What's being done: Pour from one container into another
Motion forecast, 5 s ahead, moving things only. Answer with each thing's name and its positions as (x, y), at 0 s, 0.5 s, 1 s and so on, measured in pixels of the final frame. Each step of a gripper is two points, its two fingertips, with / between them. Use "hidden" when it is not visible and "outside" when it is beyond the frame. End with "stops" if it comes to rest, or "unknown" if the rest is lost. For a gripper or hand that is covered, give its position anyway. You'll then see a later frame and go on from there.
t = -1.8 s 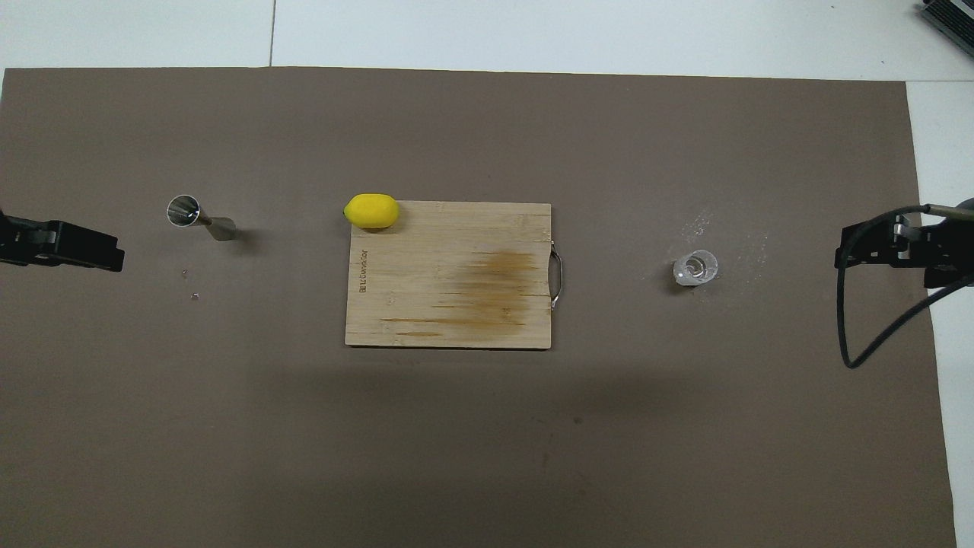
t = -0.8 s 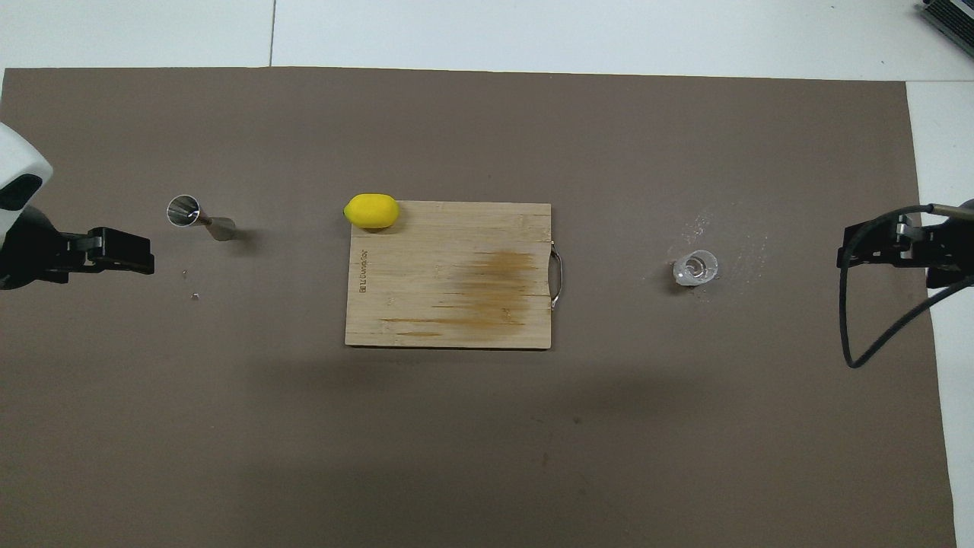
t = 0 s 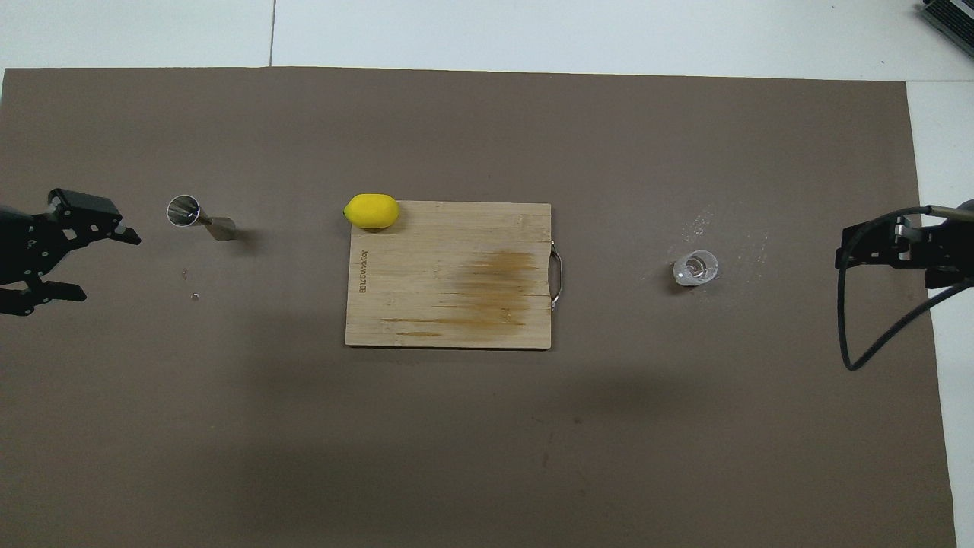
robot's left gripper: (131, 236)/(79, 288) (104, 182)/(114, 250) (110, 214)/(153, 259) (131, 220)/(179, 250) (149, 218)/(198, 241) (158, 206)/(207, 225) (157, 198)/(205, 216) (158, 198)/(203, 215) (168, 199)/(206, 213) (175, 200)/(203, 210) (187, 184)/(215, 199)
robot's right gripper: (928, 277)/(843, 259) (925, 279)/(840, 262) (922, 280)/(838, 263) (921, 281)/(836, 263) (918, 283)/(834, 266) (915, 291)/(831, 274) (915, 293)/(831, 276) (915, 293)/(831, 276) (914, 288)/(831, 271) (914, 283)/(834, 265) (907, 293)/(837, 252)

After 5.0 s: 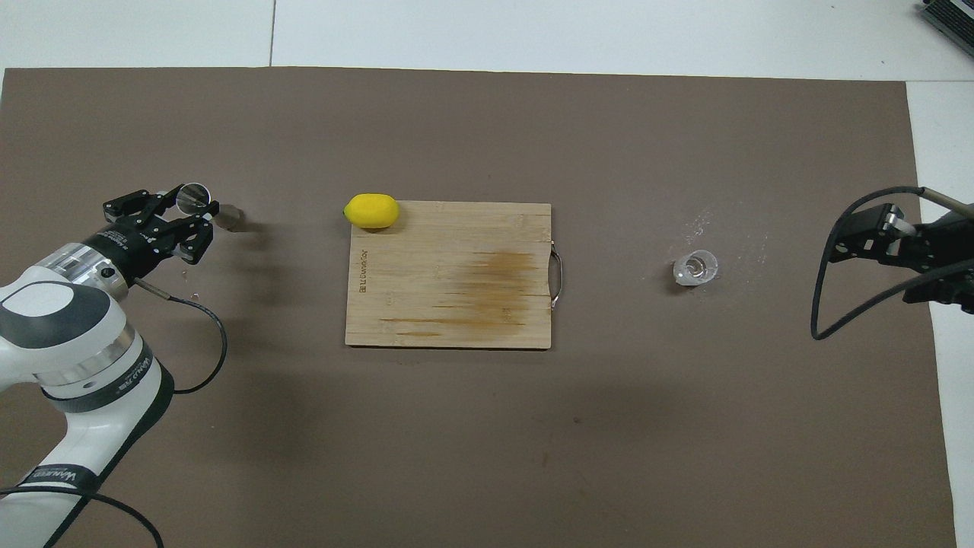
metal jigger: (209, 207) (241, 193) (282, 187) (352, 192) (442, 211) (481, 238) (498, 252) (505, 257) stops
robot's left gripper: (185, 185)/(213, 200) (225, 170)/(249, 193) (271, 162)/(287, 192) (356, 173)/(368, 208) (452, 191)/(470, 223) (478, 217)/(497, 245) (494, 231)/(513, 258) (502, 237)/(520, 263) (505, 238)/(523, 264) (503, 234)/(536, 283) (493, 199)/(529, 254)
robot's right gripper: (908, 292)/(837, 253) (889, 292)/(843, 231) (838, 277)/(812, 218) (785, 268)/(771, 213) (745, 275)/(736, 224) (729, 277)/(719, 227) (712, 293)/(699, 244) (706, 297)/(692, 248) (701, 297)/(688, 247) (700, 299)/(686, 249) (692, 292)/(682, 250)

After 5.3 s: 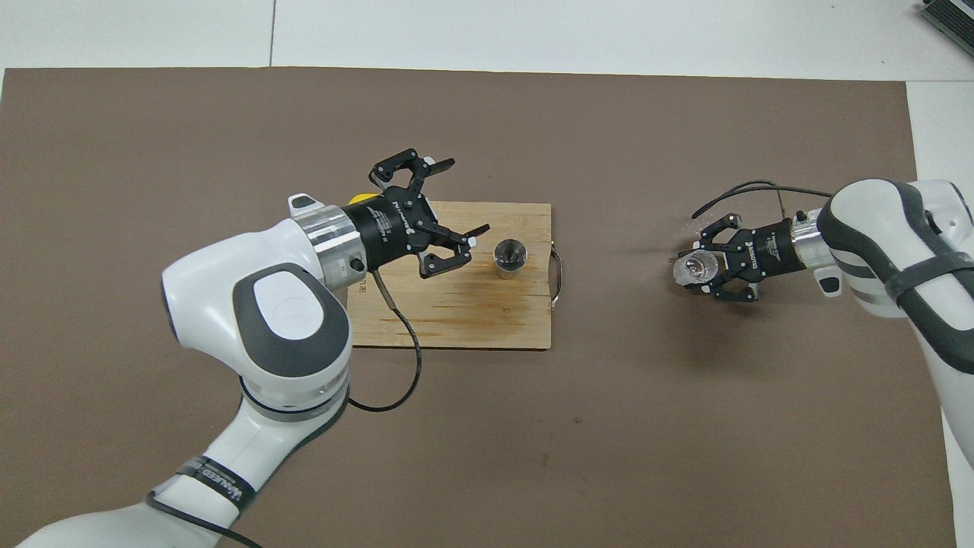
small clear glass: (696, 268) (681, 246) (632, 229) (599, 223) (574, 228) (557, 235) (545, 237) (541, 242) (539, 244) hidden hidden
robot's left gripper: (446, 157)/(478, 218) (368, 144)/(375, 216) (309, 133)/(297, 203) (274, 149)/(230, 200) (221, 186)/(152, 195) (180, 203)/(102, 200) (144, 240)/(57, 237) (148, 254)/(64, 254) (147, 265)/(65, 266) (147, 265)/(64, 266) (130, 284)/(43, 284)
robot's right gripper: (687, 284)/(681, 256) (669, 262)/(666, 233) (624, 246)/(622, 216) (595, 239)/(592, 208) (573, 248)/(566, 217) (563, 253)/(555, 222) (551, 254)/(543, 223) (552, 255)/(541, 225) (554, 253)/(539, 223) (553, 253)/(537, 225) (549, 256)/(531, 229)

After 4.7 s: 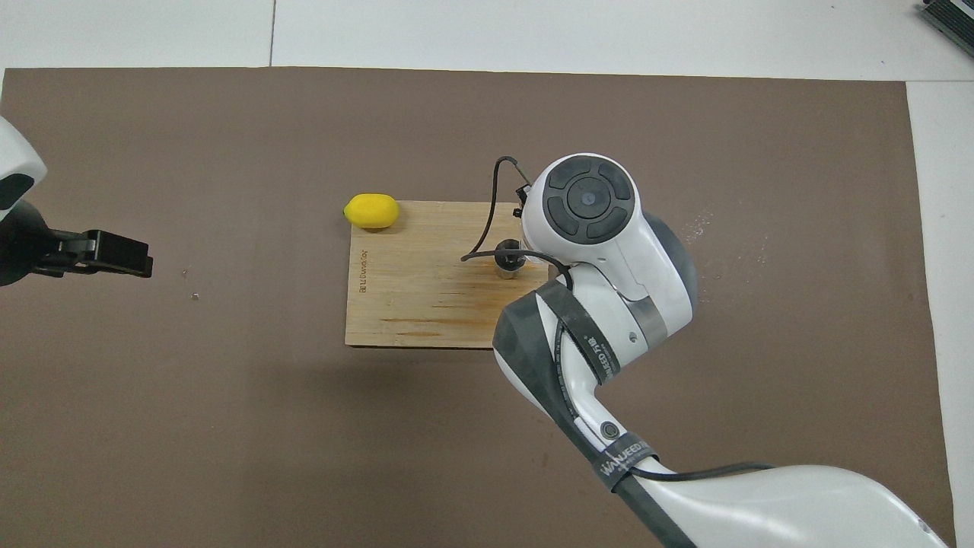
small clear glass: hidden hidden hidden hidden hidden hidden hidden (538, 230) (572, 211) (642, 215) (684, 240)
robot's left gripper: (144, 264)/(60, 265) (123, 292)/(34, 289) stops
robot's right gripper: (556, 251)/(539, 223) (548, 256)/(530, 229) (554, 253)/(534, 227) (555, 248)/(536, 221) (553, 248)/(534, 222) (546, 247)/(527, 220) (540, 247)/(522, 219) (553, 238)/(539, 207) (578, 228)/(567, 197) (641, 232)/(631, 202) (674, 259)/(665, 231)

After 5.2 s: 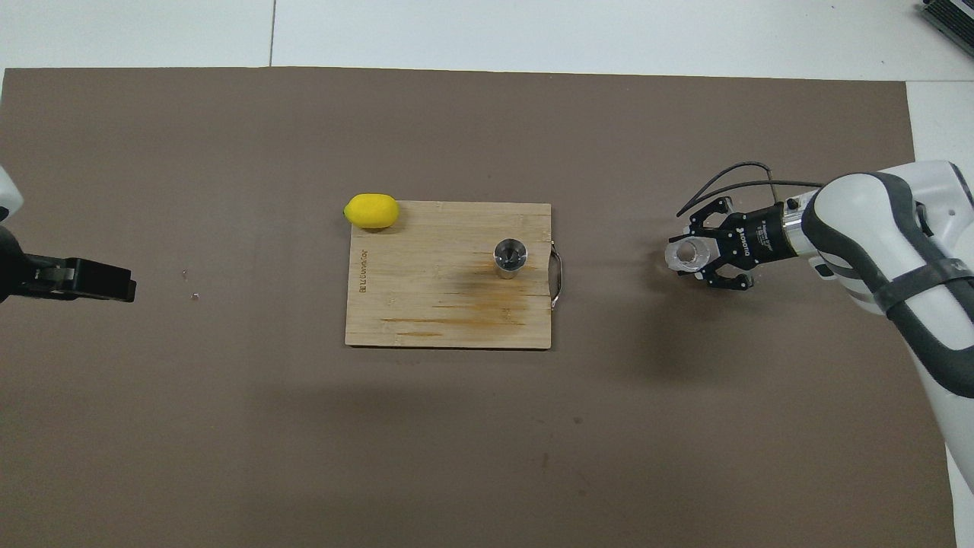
robot's right gripper: (680, 270)/(673, 242) (678, 282)/(673, 254) (685, 296)/(676, 249) (702, 286)/(692, 233) (745, 292)/(716, 242) (739, 292)/(681, 268) (848, 242)/(774, 222) (930, 226)/(847, 208) (932, 234)/(850, 218) (915, 258)/(833, 245) (913, 260)/(831, 247)

